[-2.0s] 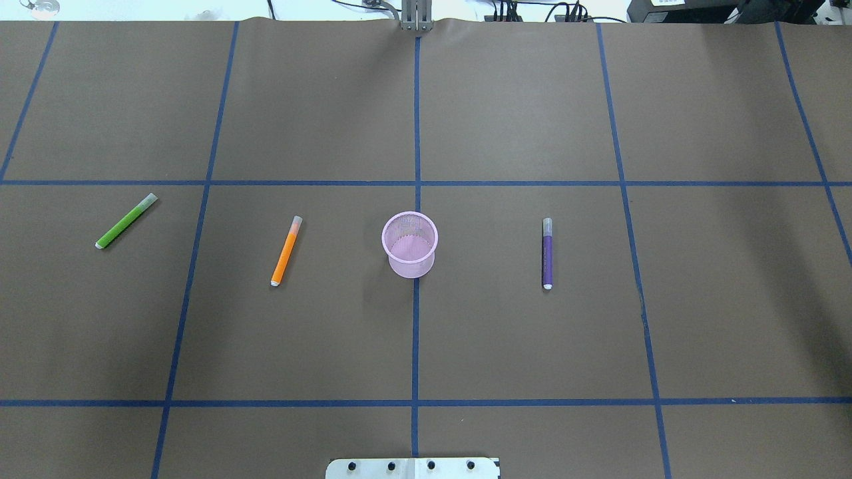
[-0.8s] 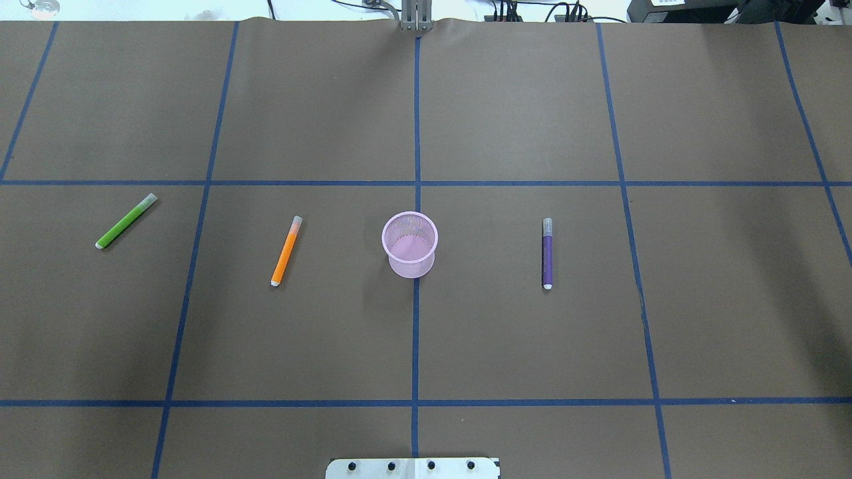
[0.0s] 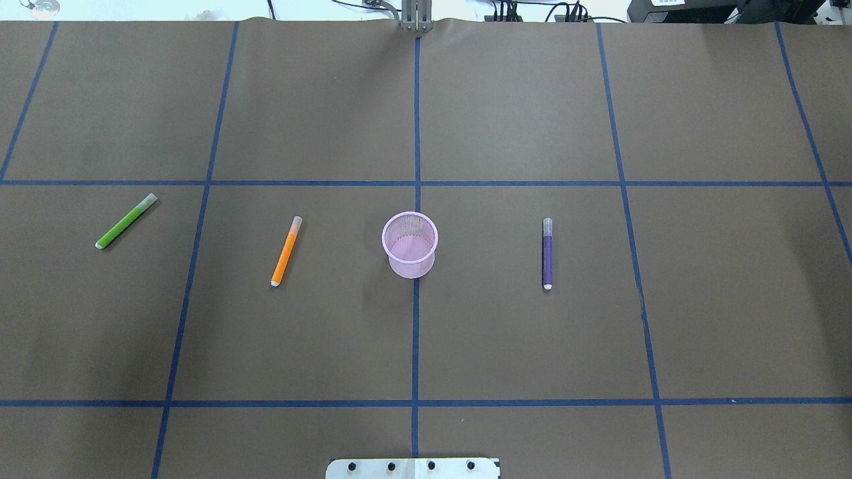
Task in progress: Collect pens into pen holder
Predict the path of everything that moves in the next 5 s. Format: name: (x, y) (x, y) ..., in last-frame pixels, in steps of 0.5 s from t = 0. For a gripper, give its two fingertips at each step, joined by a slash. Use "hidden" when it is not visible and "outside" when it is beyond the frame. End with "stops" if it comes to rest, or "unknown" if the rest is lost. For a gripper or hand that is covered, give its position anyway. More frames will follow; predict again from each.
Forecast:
yellow highlighter pen: hidden hidden hidden hidden hidden hidden hidden hidden hidden (820, 184) (721, 164)
robot's right gripper: outside outside outside outside outside outside outside outside outside (833, 190)/(841, 187) (722, 151)/(732, 150)

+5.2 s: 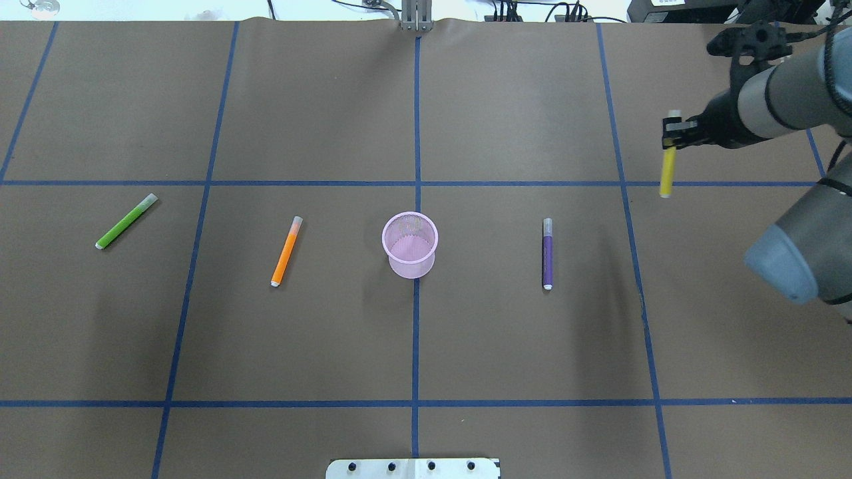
yellow highlighter pen: (670, 154) (506, 159) (448, 183) (413, 207) (410, 226) (409, 236) stops
robot's left gripper: outside outside/(30, 201) (19, 184)/(58, 201) (23, 181)/(62, 199) (42, 183)/(82, 203) (84, 201)/(120, 224) (113, 217)/(143, 242) (121, 201)/(148, 228) (124, 194)/(149, 218) (127, 200)/(145, 219) (128, 203)/(145, 221)
robot's right gripper: (657, 143)/(666, 143) (499, 147)/(509, 149) (426, 171)/(437, 173) (414, 190)/(424, 191) (412, 194)/(429, 196) (414, 198)/(448, 201) (498, 191)/(526, 193) (572, 180)/(599, 180) (642, 177)/(669, 177) (683, 164)/(728, 168) (696, 161)/(746, 165)

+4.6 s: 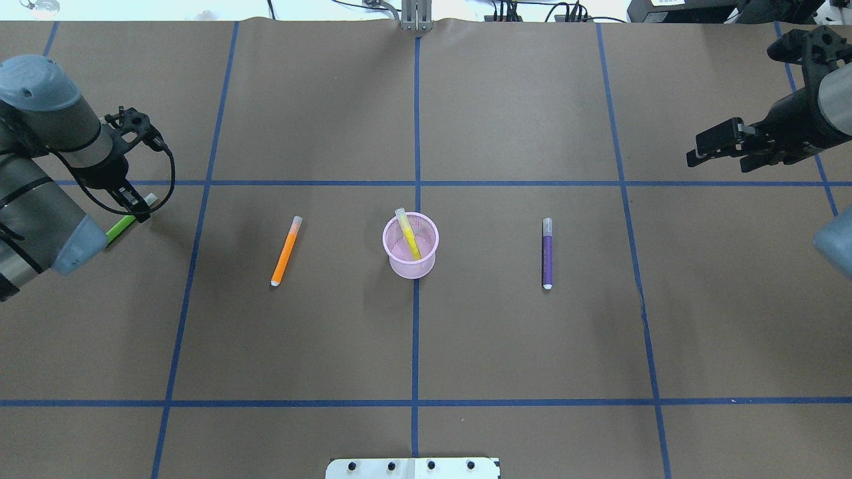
green highlighter pen: (126, 221) (126, 221) (126, 221) (141, 206) (172, 174) hidden hidden hidden hidden (422, 237) (422, 237)
robot's left gripper: (127, 201)/(145, 219) (128, 204)/(145, 221) (131, 207)/(144, 220) (137, 211)/(142, 217) (161, 168)/(168, 173) (249, 145)/(257, 151) (372, 179)/(380, 186) (420, 194)/(428, 201) (411, 185)/(441, 209) (364, 168)/(404, 201) (245, 171)/(282, 199)
robot's right gripper: (689, 162)/(739, 166) (696, 161)/(746, 165) (697, 161)/(747, 165) (699, 158)/(749, 163) (722, 139)/(771, 148) (723, 133)/(771, 142) (716, 130)/(764, 140) (710, 135)/(759, 144) (702, 143)/(750, 151) (639, 175)/(688, 181) (559, 225)/(606, 233)

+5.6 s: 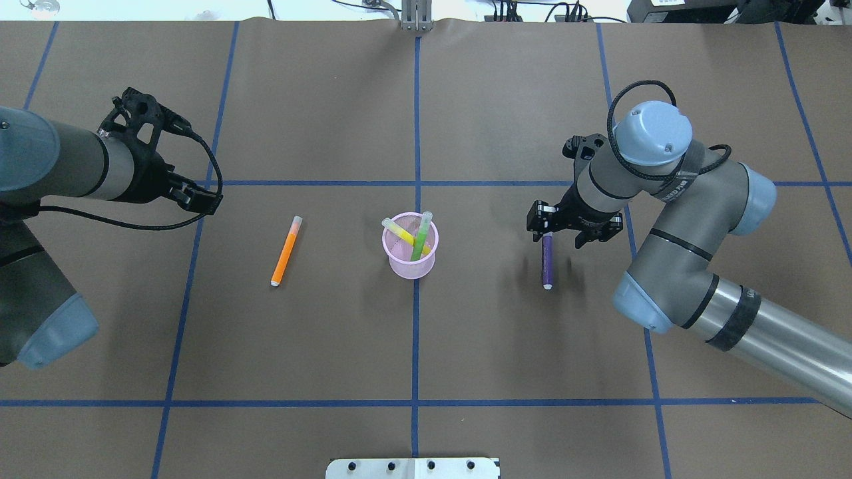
purple highlighter pen: (547, 254) (547, 254) (547, 254) (546, 252) (538, 240) (503, 212) (465, 201) hidden hidden (415, 236) (416, 236)
robot's right gripper: (536, 238)/(576, 244) (529, 232)/(561, 237) (533, 237)/(563, 240) (540, 242)/(553, 243) (533, 223)/(542, 224) (503, 182)/(512, 184) (461, 184)/(471, 185) (421, 200)/(431, 200) (416, 200)/(426, 199) (404, 203)/(435, 201) (422, 203)/(478, 198)

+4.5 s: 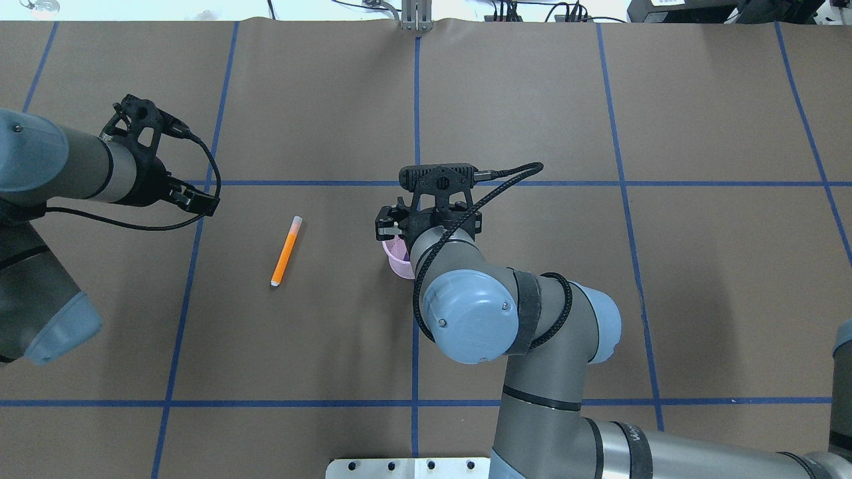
orange highlighter pen: (286, 251) (286, 251) (286, 251) (286, 251) (286, 251) (286, 251) (286, 251) (287, 250) (299, 237) (342, 201) (389, 203)
robot's left gripper: (172, 179)/(216, 202) (182, 177)/(226, 200) (221, 180)/(264, 200) (257, 204)/(299, 223) (263, 227)/(305, 243) (270, 229)/(311, 243) (273, 235)/(307, 247) (282, 241)/(299, 247) (298, 233)/(306, 236) (336, 183)/(345, 186) (397, 196)/(407, 199)
robot's right gripper: (404, 203)/(435, 201) (420, 203)/(477, 198) (512, 178)/(565, 177) (610, 174)/(663, 173) (677, 172)/(730, 169) (701, 168)/(753, 165) (705, 167)/(756, 164) (706, 166)/(757, 163) stops

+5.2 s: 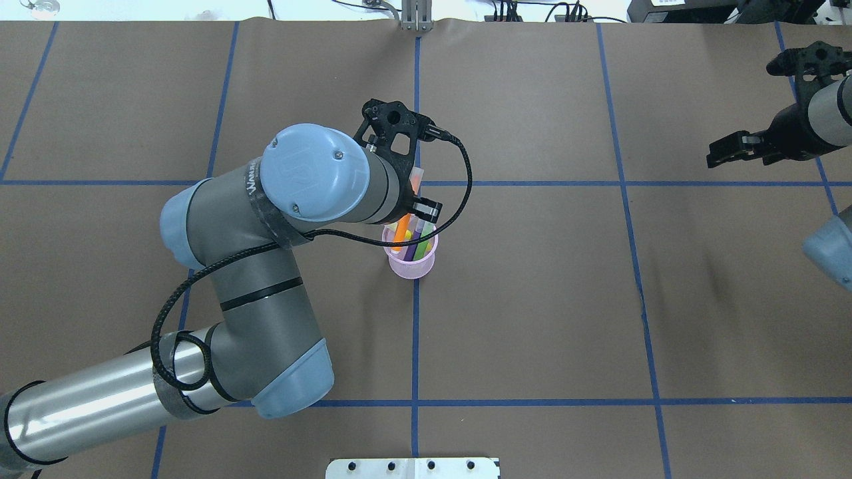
orange highlighter pen: (406, 210) (417, 209) (410, 228) stops
robot's left gripper: (406, 199)/(415, 203) (417, 198)/(426, 201) (408, 194)/(429, 203) (381, 176)/(433, 194) (272, 139)/(322, 150) (53, 125)/(102, 144) outside outside outside outside outside
robot's right gripper: (711, 162)/(763, 159) (713, 162)/(765, 159) (713, 163)/(765, 159) (713, 163)/(765, 160) (743, 150)/(795, 146) (827, 126)/outside outside outside outside outside outside

